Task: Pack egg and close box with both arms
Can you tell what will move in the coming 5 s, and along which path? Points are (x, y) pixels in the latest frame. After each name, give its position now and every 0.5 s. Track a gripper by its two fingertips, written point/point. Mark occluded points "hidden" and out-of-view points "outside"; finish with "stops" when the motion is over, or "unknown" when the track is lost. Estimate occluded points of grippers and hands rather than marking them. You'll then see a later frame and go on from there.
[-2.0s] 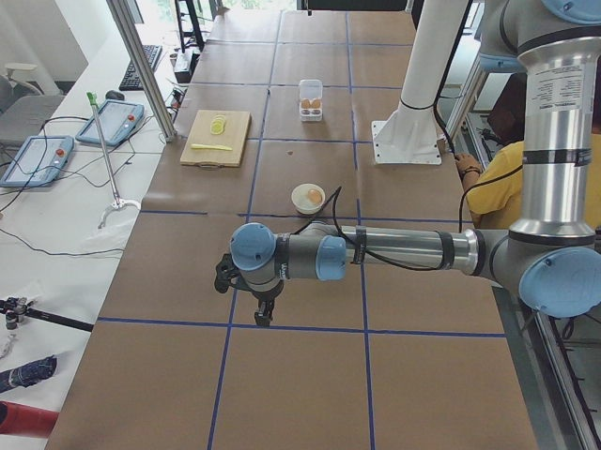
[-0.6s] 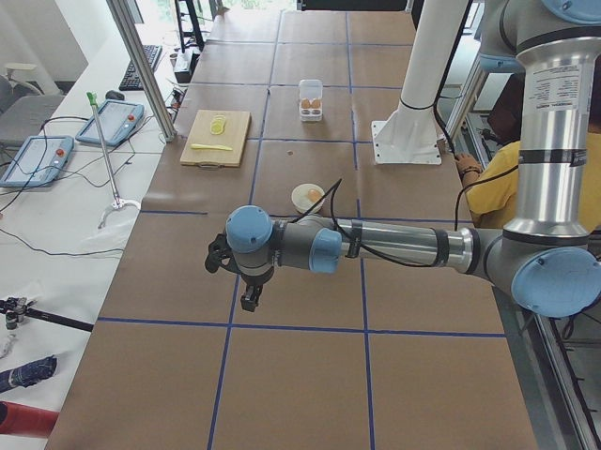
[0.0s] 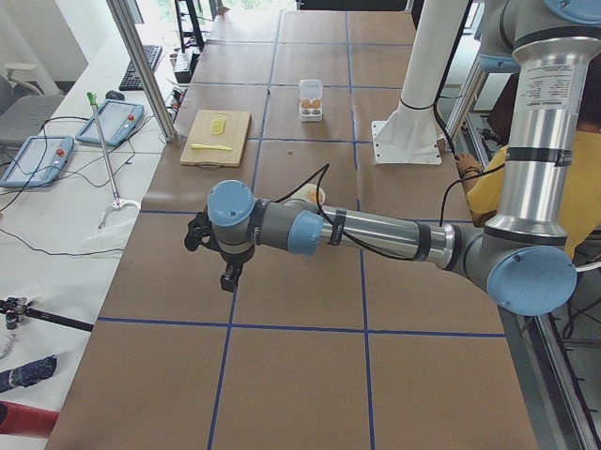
robot's left gripper: (234, 284)/(246, 253) (215, 277)/(233, 248) (206, 262)/(228, 236) (219, 230)/(244, 210) (234, 216)/(253, 196) (258, 203)/(271, 185) (284, 196)/(294, 181) (296, 196)/(305, 184) (301, 199)/(310, 187) stops

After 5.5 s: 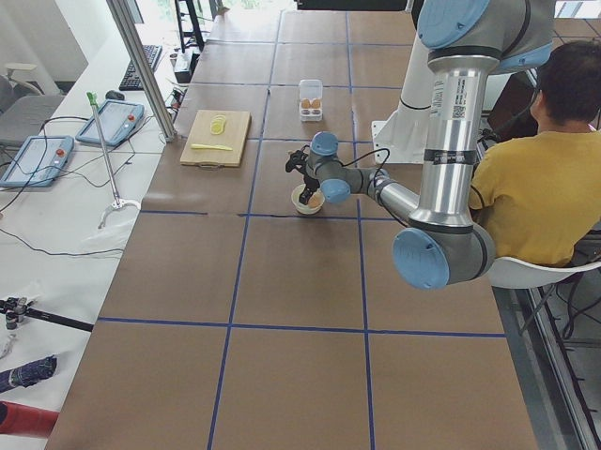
brown egg: (315, 199) (315, 200) (315, 201) (314, 201) (313, 201) (307, 187) (296, 157) (294, 134) (294, 114) (301, 106) (304, 104)
robot's left gripper: (304, 203)/(313, 192) (305, 205)/(315, 193) (307, 206)/(315, 195) (309, 210)/(317, 200) (310, 209)/(316, 200) (307, 200)/(314, 191) (296, 169)/(305, 161) (291, 127)/(301, 120) (293, 113)/(302, 107) (299, 106)/(309, 103) (303, 100)/(312, 98)

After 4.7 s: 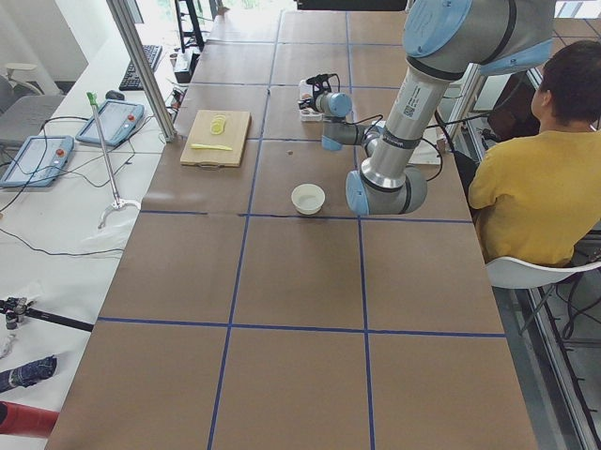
brown egg: (303, 104) (305, 104) (307, 104) (309, 106) (311, 107) (313, 108) (316, 109) hidden hidden hidden (316, 110)
robot's left gripper: (301, 103)/(311, 100) (302, 101)/(312, 98) (305, 103)/(315, 101) (307, 105)/(317, 102) (308, 105)/(317, 102) (308, 105)/(319, 102) (307, 103)/(319, 100) (301, 95)/(315, 90) (290, 101)/(308, 91) (255, 127)/(273, 116) (226, 192)/(241, 176)

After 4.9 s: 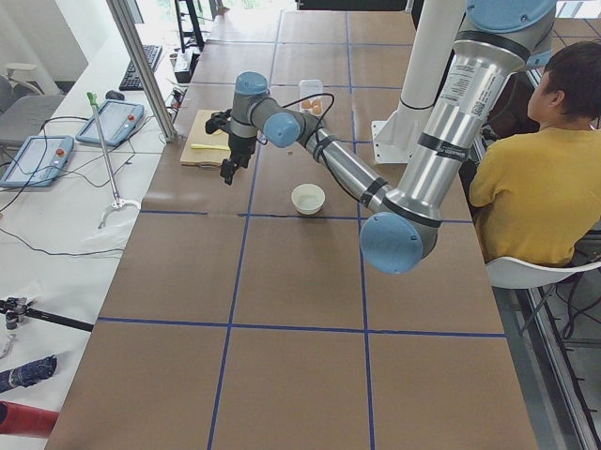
robot's left gripper: (229, 183)/(244, 168) (220, 264)/(233, 242) (260, 327)/(268, 294) (272, 337)/(277, 301) stops
robot's right gripper: (301, 11)/(297, 4) (301, 11)/(297, 3) (302, 11)/(298, 4) (303, 23)/(301, 17) (307, 56)/(306, 49) (311, 76)/(312, 72) (312, 90)/(312, 90) (305, 83)/(305, 82) (299, 70)/(299, 62) (297, 38)/(294, 27) (306, 17)/(304, 8)

